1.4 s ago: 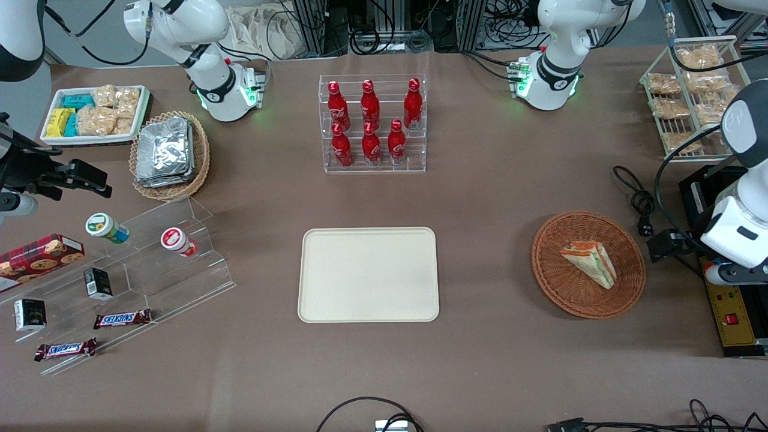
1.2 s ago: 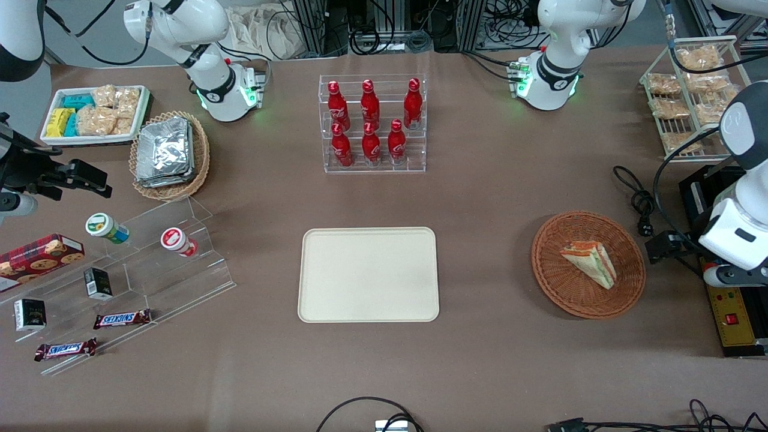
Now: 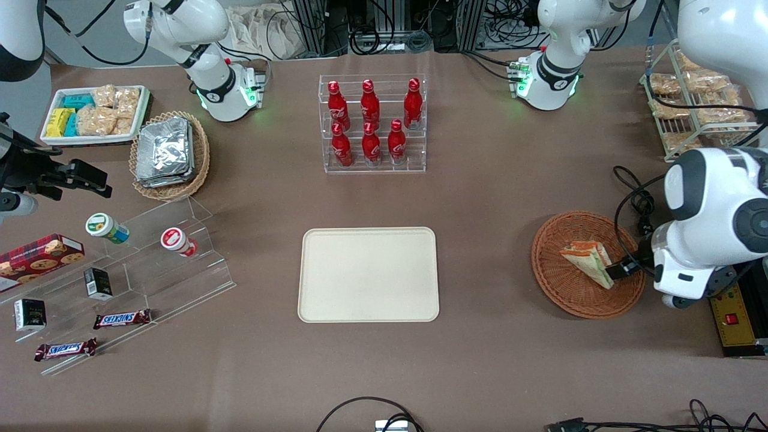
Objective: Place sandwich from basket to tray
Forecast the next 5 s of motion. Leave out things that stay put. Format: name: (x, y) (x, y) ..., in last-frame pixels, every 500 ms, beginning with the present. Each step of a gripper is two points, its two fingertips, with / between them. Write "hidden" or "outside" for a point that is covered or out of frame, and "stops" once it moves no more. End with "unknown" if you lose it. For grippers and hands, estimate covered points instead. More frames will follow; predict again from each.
wrapped triangular sandwich: (590, 262) (590, 262) (590, 262) (590, 262) (587, 266) (526, 274) (438, 283) (405, 288) stops
gripper: (612, 269)/(646, 249) (594, 271)/(620, 248) (581, 270)/(605, 247) (579, 266)/(601, 243) (579, 265)/(588, 255) (541, 265)/(547, 260) (414, 275)/(420, 273) (406, 274)/(412, 274) (402, 276)/(420, 276) (431, 296)/(465, 293) (494, 277)/(531, 272)

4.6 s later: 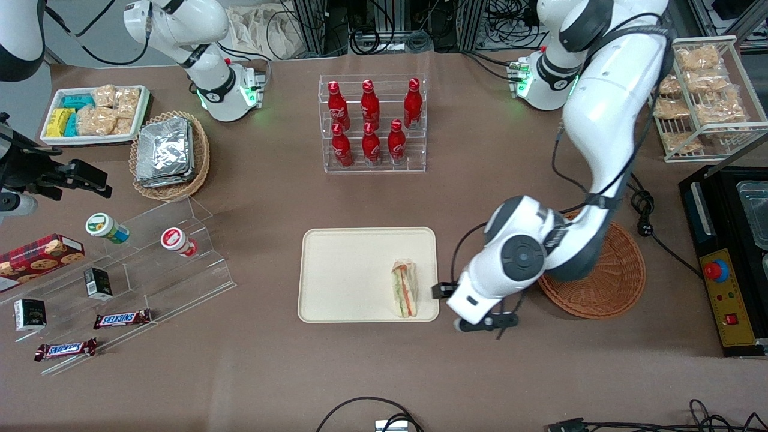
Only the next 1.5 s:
gripper: (440, 296)/(475, 293) (501, 270)/(538, 265) (536, 224)/(577, 218) (572, 213)/(615, 208)

